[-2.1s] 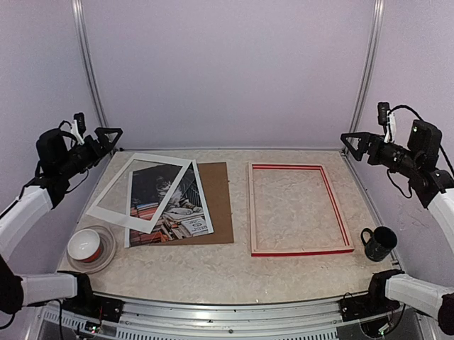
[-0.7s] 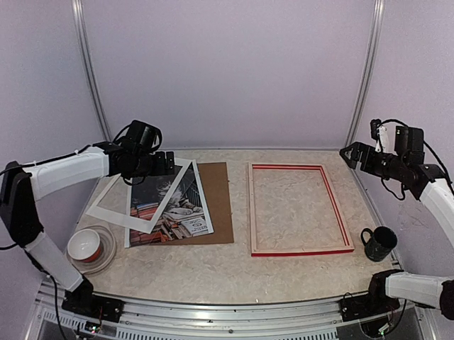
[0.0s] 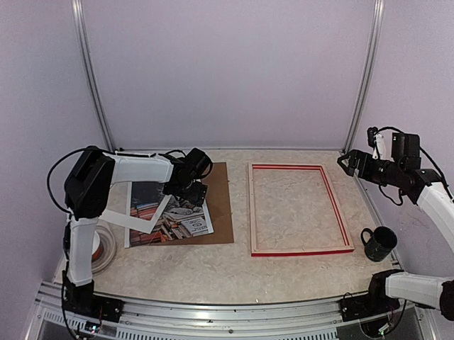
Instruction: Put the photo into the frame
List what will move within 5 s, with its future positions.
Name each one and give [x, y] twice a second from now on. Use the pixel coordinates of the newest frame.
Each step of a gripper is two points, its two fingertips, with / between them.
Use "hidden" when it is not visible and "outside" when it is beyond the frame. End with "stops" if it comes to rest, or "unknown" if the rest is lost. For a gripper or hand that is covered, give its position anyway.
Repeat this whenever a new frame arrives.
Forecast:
robot's left gripper: [174, 191]/[198, 197] [167, 190]/[190, 199] [164, 190]/[183, 199] [164, 191]/[180, 200] [166, 194]/[176, 200] [168, 198]/[172, 200] [169, 200]/[170, 201] [175, 194]/[177, 195] [199, 185]/[202, 186] [161, 167]/[183, 171] [125, 154]/[147, 147]
robot's right gripper: [338, 160]/[358, 167] [339, 160]/[359, 166] [339, 159]/[359, 166] [338, 159]/[358, 166] [338, 159]/[358, 166] [339, 159]/[359, 165] [339, 160]/[359, 166] [339, 160]/[359, 166] [339, 160]/[359, 166] [318, 161]/[334, 167] [249, 163]/[268, 166]

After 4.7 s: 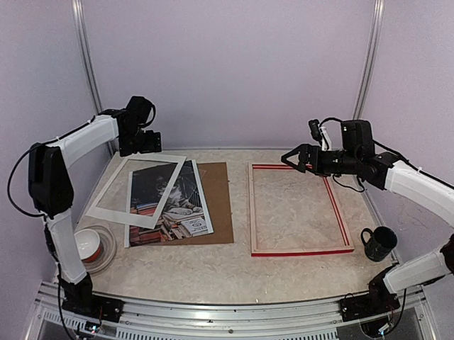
white mat border: [139, 187] [139, 187] [139, 187] [139, 187] [139, 187] [139, 187] [142, 188] [150, 190] [156, 192] stops
cat photo: [166, 202] [166, 202] [166, 202] [166, 202] [165, 202] [165, 202] [165, 202] [171, 203] [176, 205] stops
clear acrylic sheet: [166, 202] [166, 202] [166, 202] [166, 202] [166, 202] [166, 202] [166, 202] [171, 203] [176, 204] stops
robot's left gripper: [133, 153]/[158, 150] [117, 161]/[138, 152] [116, 168]/[135, 157] [119, 177]/[137, 166] [113, 181]/[132, 170] [118, 186]/[136, 174] [125, 186]/[142, 175] [131, 188]/[148, 176] [140, 191]/[157, 178] stops
robot's right gripper: [283, 159]/[299, 164] [223, 167]/[243, 170] [188, 171]/[208, 176] [184, 184]/[203, 193] [177, 188]/[196, 198] [176, 191]/[195, 202] [179, 191]/[197, 205] [185, 195]/[203, 211] [194, 196]/[212, 215] [196, 197]/[214, 216] [198, 195]/[214, 215]

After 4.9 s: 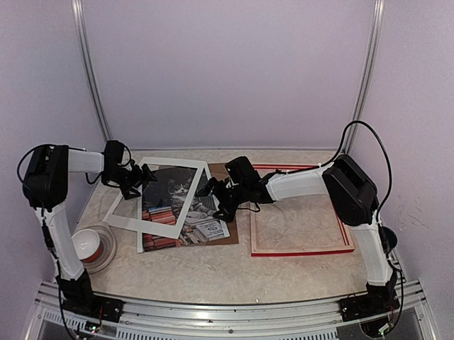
robot's left gripper: [141, 194]/[157, 180] [140, 196]/[156, 181] [136, 192]/[153, 177] [136, 191]/[154, 177] [136, 201]/[154, 187] [138, 203]/[155, 189] [139, 204]/[156, 189] stops
robot's right gripper: [198, 195]/[214, 215] [199, 187]/[215, 207] [212, 173]/[231, 190] [217, 188]/[238, 203] [215, 194]/[237, 208] [209, 210]/[231, 226] [195, 232]/[217, 249] [193, 231]/[213, 250] [187, 216]/[203, 235] [196, 203]/[212, 219] [200, 209]/[211, 218]

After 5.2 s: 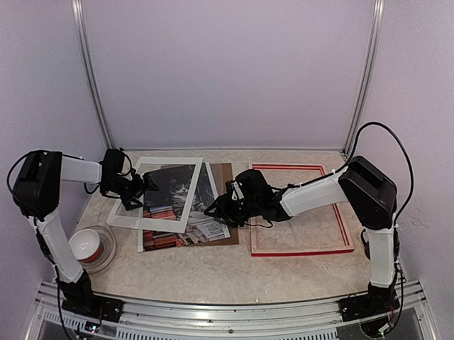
clear acrylic sheet: [182, 198] [180, 194] [186, 191] [204, 183] [243, 180] [276, 180] [293, 188] [294, 196] [295, 202] stops
robot's left gripper: [143, 204]/[159, 189] [143, 205]/[159, 190] [140, 200]/[157, 185] [140, 188]/[155, 172] [141, 188]/[155, 171] [142, 188]/[156, 171] [143, 188]/[158, 172] [144, 189]/[159, 172] [155, 190]/[171, 174] stops
robot's right gripper: [205, 213]/[214, 219] [204, 207]/[205, 207] [212, 213]/[212, 214] [229, 193]/[230, 193] [267, 186]/[267, 186] [304, 193]/[305, 194] [325, 195]/[326, 196] [334, 204]/[335, 204] [338, 209]/[339, 210] [335, 209]/[339, 211] [333, 207]/[342, 213]

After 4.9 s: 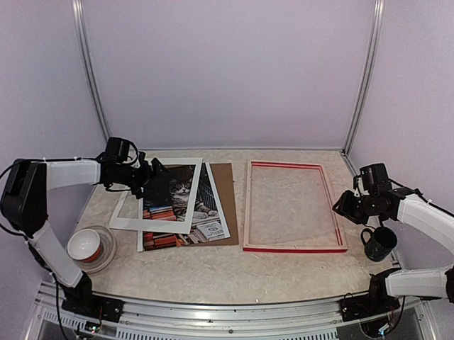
clear acrylic sheet: [292, 202] [287, 202] [283, 199] [283, 197] [283, 194] [283, 189] [283, 175] [283, 160] [281, 188] [281, 201] [280, 202]
red wooden picture frame: [290, 205] [286, 204] [282, 203] stops
robot's left gripper: [155, 190]/[171, 174] [156, 190]/[172, 174] [159, 190]/[175, 174] [161, 190]/[177, 174] [166, 190]/[181, 174] [179, 184]/[194, 167] [196, 183]/[209, 166] [220, 184]/[228, 166] [229, 193]/[236, 175] [227, 199]/[238, 183] [227, 201]/[239, 186]
robot's right gripper: [334, 207]/[343, 212] [330, 210]/[336, 216] [326, 207]/[329, 214] [321, 205]/[323, 213] [321, 204]/[321, 204] [326, 191]/[326, 191] [329, 154]/[329, 154] [321, 155]/[321, 155] [311, 202]/[311, 202] [317, 218]/[317, 218] [313, 224]/[313, 224]

